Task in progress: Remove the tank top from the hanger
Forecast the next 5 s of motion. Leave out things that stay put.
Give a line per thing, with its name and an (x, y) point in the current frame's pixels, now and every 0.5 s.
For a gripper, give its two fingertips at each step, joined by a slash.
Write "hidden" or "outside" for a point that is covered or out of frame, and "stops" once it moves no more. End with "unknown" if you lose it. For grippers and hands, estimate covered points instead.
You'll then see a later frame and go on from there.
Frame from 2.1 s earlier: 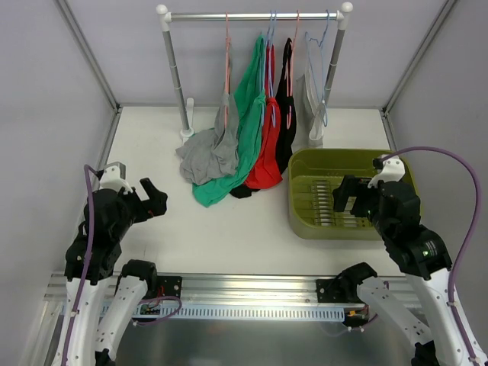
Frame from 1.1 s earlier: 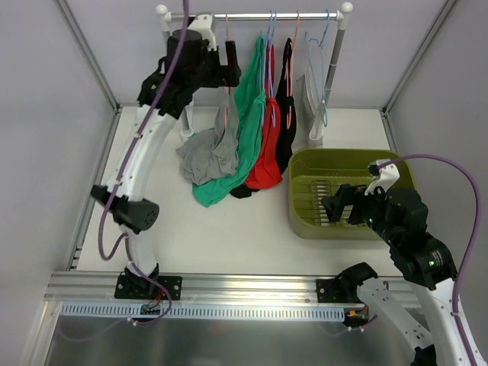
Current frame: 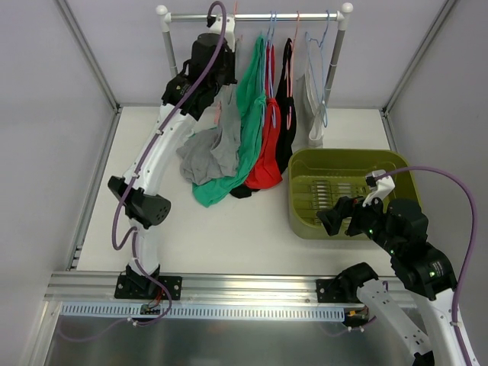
gray tank top: (214, 145) (204, 136) (185, 166) (184, 211) (188, 215) (195, 207) (204, 202) (204, 209) (203, 217) (205, 222) (206, 223)
pink wire hanger: (229, 67) (190, 79) (172, 134) (174, 190) (178, 202) (184, 200) (196, 184) (205, 145) (193, 99) (180, 122) (193, 112)
robot's left gripper: (230, 65)/(230, 65) (191, 73)/(192, 73) (138, 139)/(139, 139) (173, 194)/(174, 194) (182, 199)/(183, 200) (185, 201)/(186, 202) (185, 197)/(185, 198) (207, 154)/(208, 155) (198, 121)/(198, 121) (170, 133)/(170, 133) (199, 107)/(200, 107)
robot's right gripper: (319, 212)/(344, 206) (320, 211)/(345, 204) (297, 206)/(311, 189) (238, 196)/(252, 180) (224, 179)/(228, 176) (255, 155)/(255, 155) (260, 161)/(260, 161) (263, 195)/(263, 195) (257, 229)/(257, 229) (236, 240)/(255, 224) (257, 231)/(277, 215)

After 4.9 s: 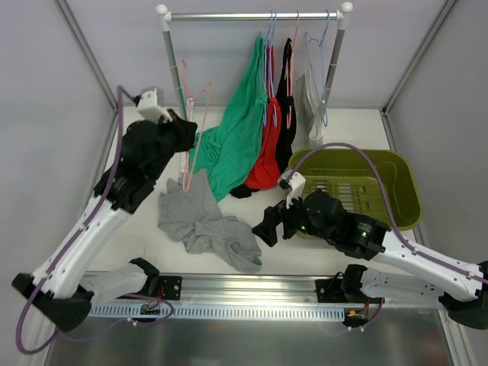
gray tank top: (206, 223) (206, 223) (206, 223) (206, 223) (206, 223) (206, 222) (218, 214) (322, 156) (341, 197) stops
pink wire hanger: (193, 126) (192, 72) (195, 65) stops
robot's left gripper: (195, 123)/(195, 123) (192, 64)/(192, 64) (198, 65)/(199, 65) (183, 81)/(209, 74) (119, 159)/(145, 147) (118, 199)/(147, 192) (110, 216)/(138, 207) (110, 215)/(139, 207) (121, 202)/(151, 197) (153, 128)/(180, 132) (227, 64)/(254, 65)
robot's right gripper: (253, 229)/(273, 213) (261, 235)/(281, 218) (260, 236)/(280, 220) (252, 238)/(272, 221) (210, 237)/(229, 219) (209, 234)/(213, 230) (218, 203)/(219, 202) (334, 131)/(336, 130) (338, 170)/(360, 169) (345, 168)/(379, 170) (327, 196)/(354, 192)

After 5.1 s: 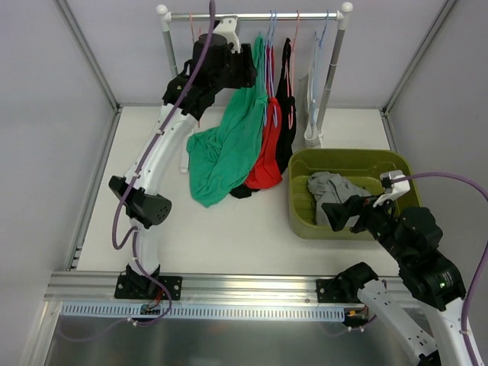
green tank top: (230, 137) (230, 137) (230, 137) (227, 136) (221, 138) (210, 154) (190, 176) (213, 202) (216, 202) (221, 197) (215, 200)
blue wire hanger: (264, 70) (263, 70) (260, 70) (248, 66) (223, 72) (198, 108) (168, 158) (207, 184) (208, 190) (213, 192) (220, 170)
robot's left gripper: (242, 71)/(256, 72) (254, 75)/(266, 76) (260, 75)/(263, 75) (252, 70)/(252, 70) (219, 58)/(220, 58) (195, 112)/(195, 112) (138, 186)/(138, 187) (194, 192)/(194, 193) (194, 196)/(194, 196) (200, 202)/(200, 203) (199, 185)/(199, 186)
robot's right gripper: (324, 203)/(350, 198) (315, 214)/(339, 206) (315, 214)/(339, 206) (315, 214)/(338, 206) (315, 213)/(339, 206) (317, 207)/(341, 199) (288, 189)/(305, 175) (253, 190)/(269, 176) (255, 175)/(255, 175) (291, 156)/(291, 156) (266, 187)/(266, 187)

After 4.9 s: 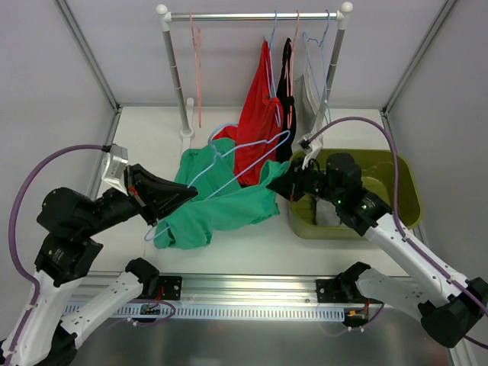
green tank top: (215, 200) (213, 202) (210, 205) (210, 208) (212, 211) (212, 211) (212, 211) (212, 211) (212, 211) (212, 210) (208, 205)
blue wire hanger: (217, 175) (243, 136) (267, 99) (233, 96) (192, 88) (204, 74) (201, 70) (201, 69) (202, 68) (204, 66) (206, 64)
robot's left gripper: (197, 188)/(198, 189) (226, 149)/(226, 149) (235, 131)/(236, 132) (213, 135)/(213, 135) (183, 115)/(184, 115) (216, 60)/(216, 60) (200, 68)/(201, 68) (193, 83)/(207, 79) (156, 121)/(183, 119) (140, 178)/(167, 184) (151, 201)/(178, 208)
robot's right gripper: (268, 184)/(268, 184) (258, 220)/(258, 220) (251, 244)/(251, 244) (250, 246)/(251, 245) (243, 253)/(258, 238) (243, 250)/(259, 236) (249, 248)/(264, 233) (247, 250)/(263, 236) (225, 232)/(243, 215) (220, 233)/(226, 208) (207, 220)/(212, 196)

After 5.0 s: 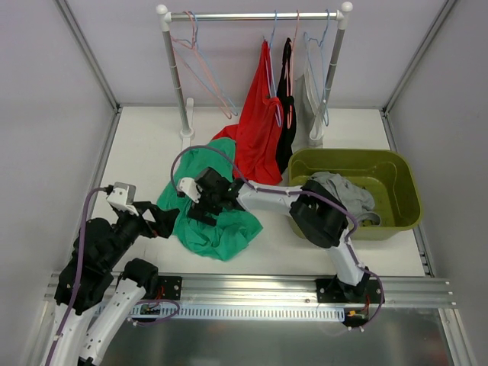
green tank top: (208, 204) (204, 210) (212, 213) (254, 171) (295, 181) (336, 191) (345, 194) (335, 192) stops
robot's left gripper: (151, 202)/(177, 208) (148, 202)/(175, 210) (139, 204)/(167, 210) (137, 205)/(165, 210) (136, 204)/(165, 210) (137, 205)/(165, 210) (134, 204)/(162, 208) (136, 195)/(163, 200) (208, 106)/(236, 108) (256, 78)/(283, 78) (272, 71)/(274, 72)
robot's right gripper: (205, 220)/(212, 197) (198, 230)/(198, 230) (202, 212)/(203, 210) (319, 114)/(321, 113) (380, 134)/(382, 134) (334, 165)/(336, 165) (301, 177)/(302, 178) (311, 159)/(328, 166) (338, 174)/(363, 180) (314, 209)/(332, 208) (309, 217)/(327, 214)

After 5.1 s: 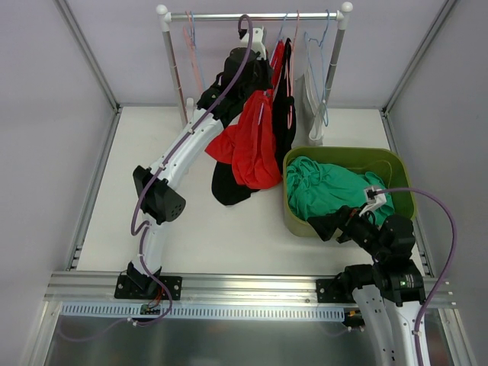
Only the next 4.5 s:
red tank top: (251, 134) (249, 133) (244, 129) (228, 140) (188, 181) (200, 209) (209, 218) (212, 218) (214, 215) (218, 212)
blue wire hanger: (271, 70) (259, 67) (238, 72) (201, 109) (149, 132) (183, 175) (202, 195) (204, 194) (213, 176) (264, 121)
robot's left gripper: (272, 71)/(273, 71) (260, 65)/(260, 65) (241, 75)/(241, 75) (192, 119)/(193, 120) (115, 163)/(116, 164) (189, 195)/(189, 195) (189, 201)/(190, 201) (190, 200)/(190, 200) (194, 188)/(194, 188) (245, 130)/(245, 130)
robot's right gripper: (309, 218)/(326, 215) (309, 219)/(327, 216) (311, 217)/(329, 216) (311, 207)/(329, 204) (310, 175)/(322, 162) (247, 190)/(258, 177) (249, 176)/(249, 176) (275, 161)/(275, 161) (272, 168)/(272, 168) (240, 243)/(240, 243)

